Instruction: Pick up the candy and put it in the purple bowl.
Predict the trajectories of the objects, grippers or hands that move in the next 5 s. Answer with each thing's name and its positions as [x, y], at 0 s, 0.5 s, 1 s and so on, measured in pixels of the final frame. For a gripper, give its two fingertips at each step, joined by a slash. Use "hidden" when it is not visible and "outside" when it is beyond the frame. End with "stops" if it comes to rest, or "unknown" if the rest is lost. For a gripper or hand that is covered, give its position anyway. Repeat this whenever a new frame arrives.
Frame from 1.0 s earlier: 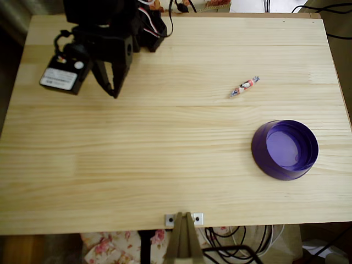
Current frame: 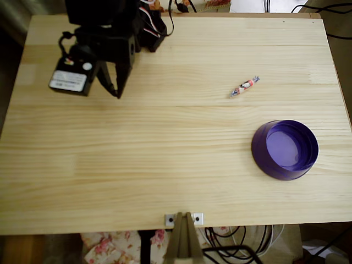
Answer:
black robot gripper: [115, 96]/[119, 99] [123, 103]/[127, 105] [125, 97]/[130, 97] [162, 81]/[169, 76] [209, 89]/[211, 76] [242, 79]/[238, 66] [254, 80]/[247, 66] [251, 89]/[245, 73] [248, 95]/[243, 79] [246, 92]/[243, 80] [245, 89]/[244, 81]

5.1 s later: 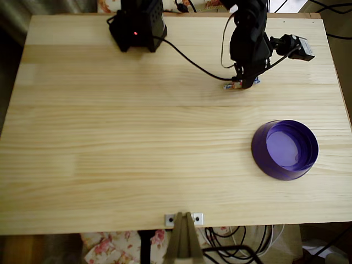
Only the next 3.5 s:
wrapped candy: [242, 84] [251, 82] [277, 106] [287, 126] [292, 144] stops
black robot gripper: [245, 89]/[244, 81] [253, 88]/[252, 80] [278, 113]/[277, 104] [288, 133]/[287, 124] [293, 150]/[293, 141] [252, 134]/[253, 128] [199, 110]/[203, 107] [157, 90]/[163, 91]

